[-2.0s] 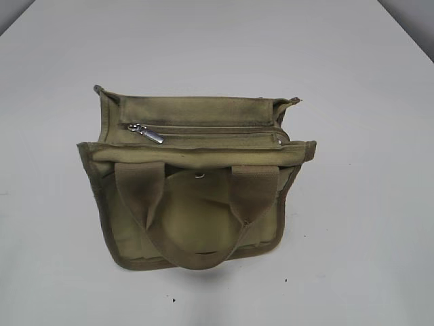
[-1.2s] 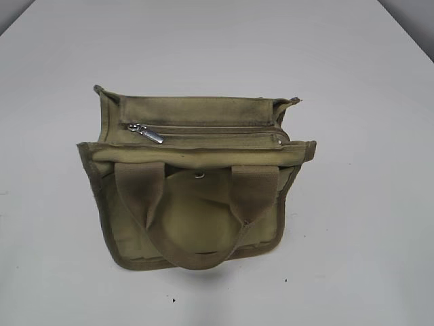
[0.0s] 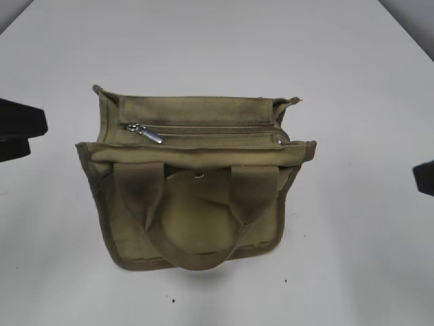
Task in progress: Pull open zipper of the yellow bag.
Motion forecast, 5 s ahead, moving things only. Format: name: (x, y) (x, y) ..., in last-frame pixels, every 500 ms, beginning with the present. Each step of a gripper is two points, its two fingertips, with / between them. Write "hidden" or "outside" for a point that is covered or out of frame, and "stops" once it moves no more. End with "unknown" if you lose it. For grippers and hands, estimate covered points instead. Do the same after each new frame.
robot's left gripper: (28, 146)/(44, 128) (79, 130)/(94, 109) (118, 127)/(134, 108) (151, 117)/(154, 113) (158, 108)/(158, 107) (160, 105)/(160, 104) (161, 107)/(161, 107) (162, 111)/(162, 110) (146, 106)/(146, 106) stops
robot's right gripper: (431, 193)/outside (304, 131)/(335, 95) (205, 113)/(233, 74) (162, 117)/(185, 78) (148, 133)/(165, 99) (152, 129)/(158, 117) (159, 130)/(162, 124) (175, 128)/(177, 123) (207, 141)/(207, 140) (297, 144)/(297, 144) (315, 152)/(316, 151)

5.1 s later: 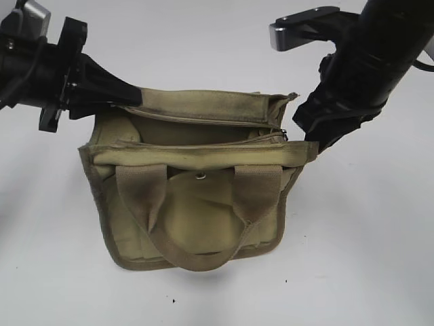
robot's left gripper: (145, 106)/(146, 105) (120, 102)/(133, 84) outside outside outside stops
robot's right gripper: (311, 153)/(318, 147) (340, 128)/(379, 105) outside outside outside outside outside outside outside outside outside

